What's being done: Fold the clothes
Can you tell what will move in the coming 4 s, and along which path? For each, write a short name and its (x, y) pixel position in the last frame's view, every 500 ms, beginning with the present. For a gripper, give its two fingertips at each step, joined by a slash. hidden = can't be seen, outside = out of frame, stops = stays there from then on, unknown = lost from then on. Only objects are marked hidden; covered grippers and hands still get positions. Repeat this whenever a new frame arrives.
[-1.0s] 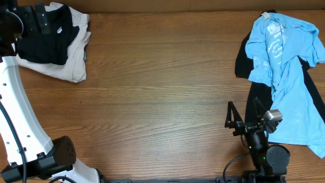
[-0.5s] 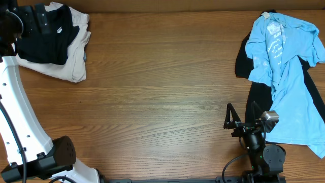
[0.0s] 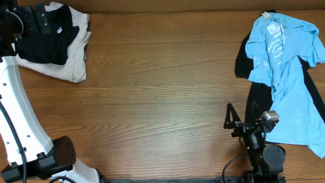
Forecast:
robot's left gripper: (6, 20)/(44, 15) (16, 16)/(56, 13) (17, 59)/(64, 58) (48, 82)/(86, 81) (78, 94)/(108, 97) (83, 106)/(111, 107) stops

